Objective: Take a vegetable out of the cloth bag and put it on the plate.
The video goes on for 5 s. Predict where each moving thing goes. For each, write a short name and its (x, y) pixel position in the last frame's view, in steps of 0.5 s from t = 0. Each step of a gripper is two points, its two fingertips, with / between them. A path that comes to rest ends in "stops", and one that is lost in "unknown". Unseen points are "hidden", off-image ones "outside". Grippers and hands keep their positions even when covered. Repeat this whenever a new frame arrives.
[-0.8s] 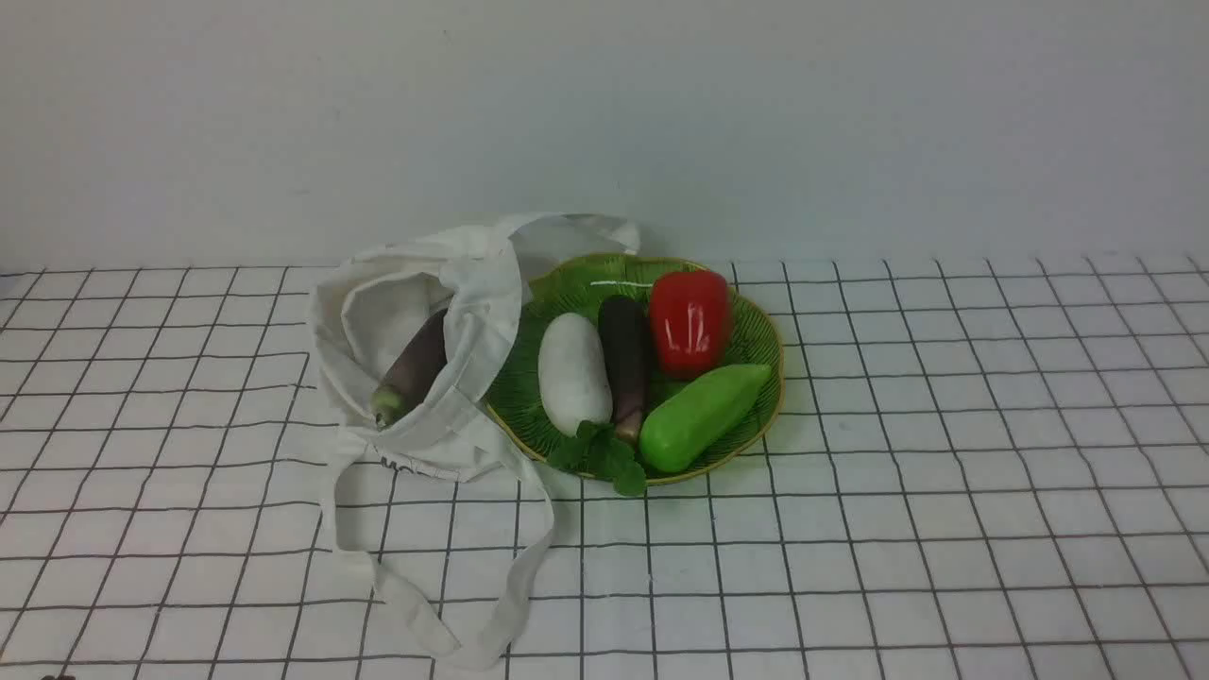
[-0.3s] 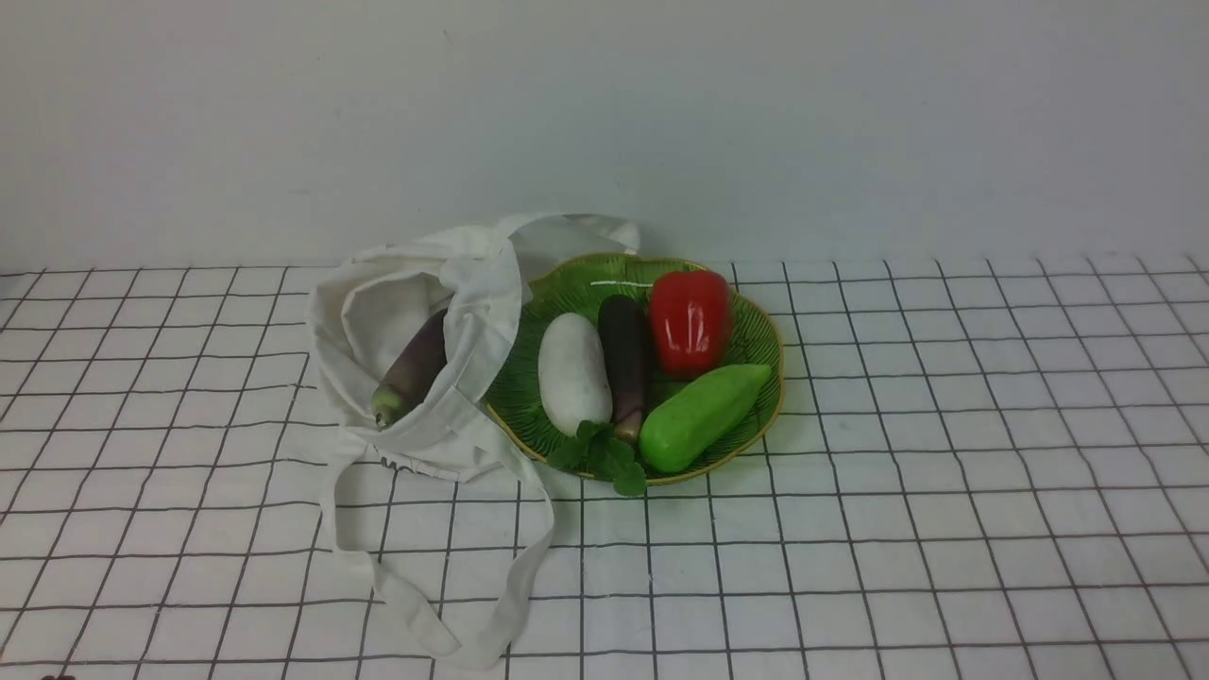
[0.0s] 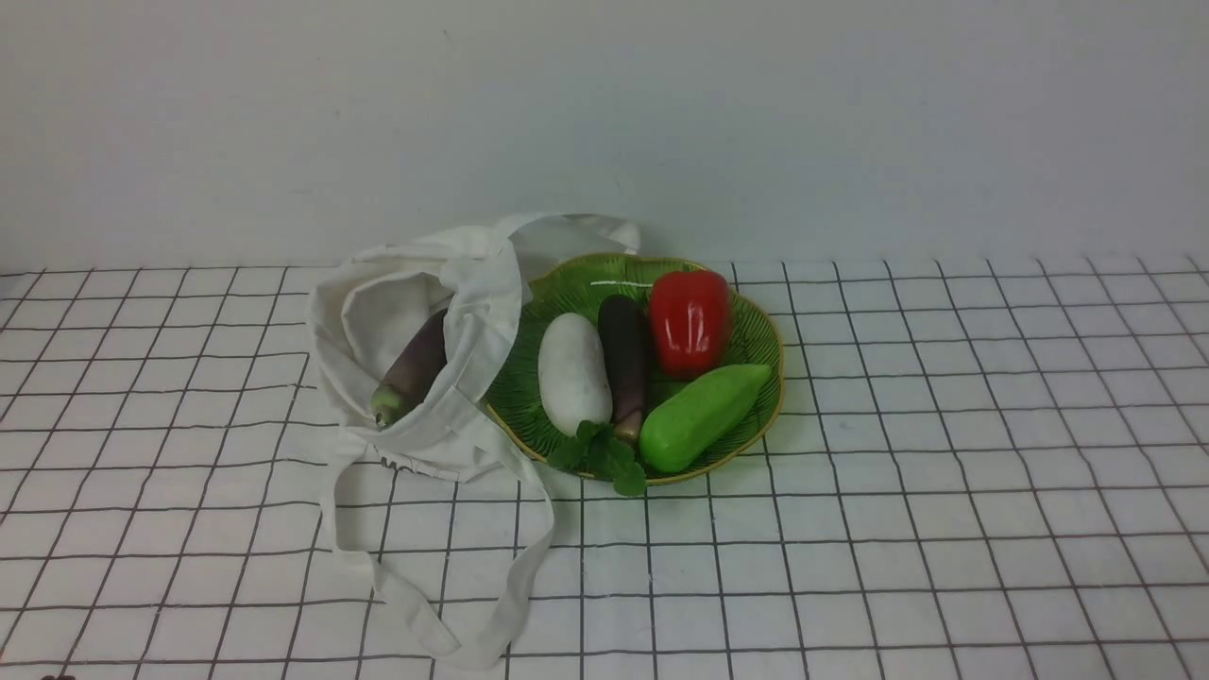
purple eggplant with green stem: (417, 361) (417, 361) (417, 361) (417, 361) (417, 361) (417, 361) (417, 361) (412, 359) (483, 337) (553, 316) (613, 314)
robot's left gripper: outside outside outside (168, 624)/(168, 624) (216, 548)/(216, 548) (352, 385)/(352, 385) (353, 326)/(389, 326) (375, 382)/(427, 382) (323, 371)/(360, 374) (361, 326)/(403, 325) (585, 362)/(621, 359)

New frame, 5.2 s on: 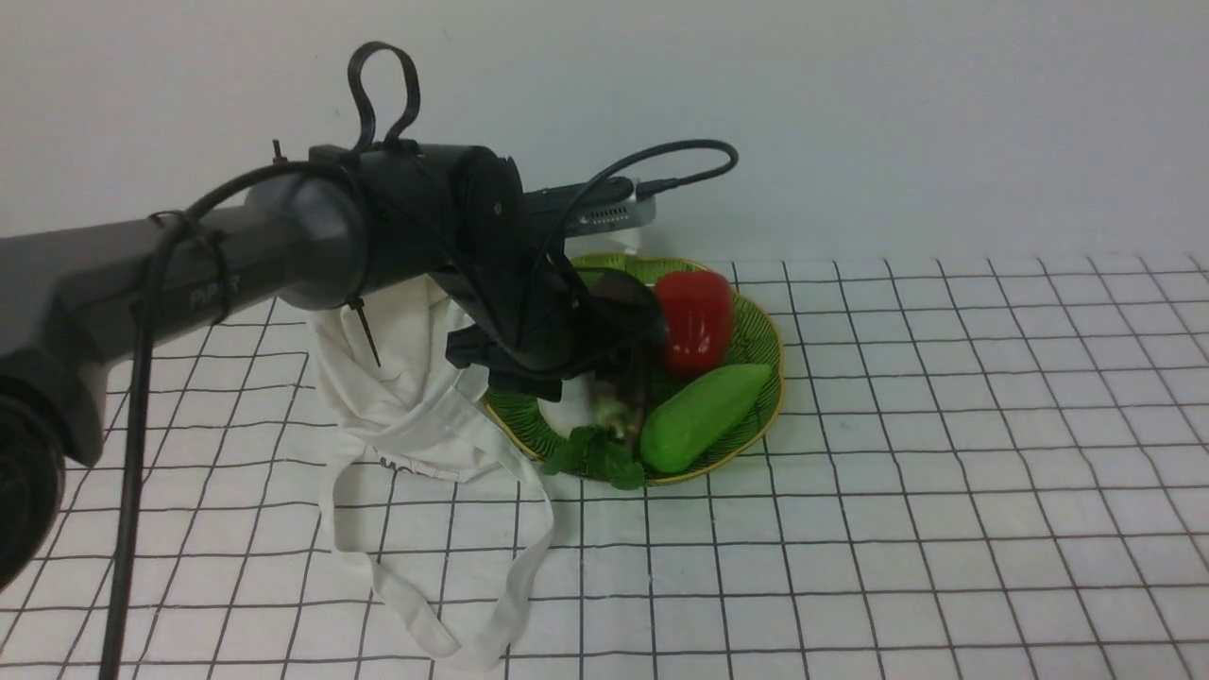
robot's left gripper: (580, 374)/(635, 368) (565, 234)/(626, 235) (338, 250)/(338, 250) (305, 572)/(305, 572) (301, 648)/(301, 648) (101, 657)/(101, 657) outside stops

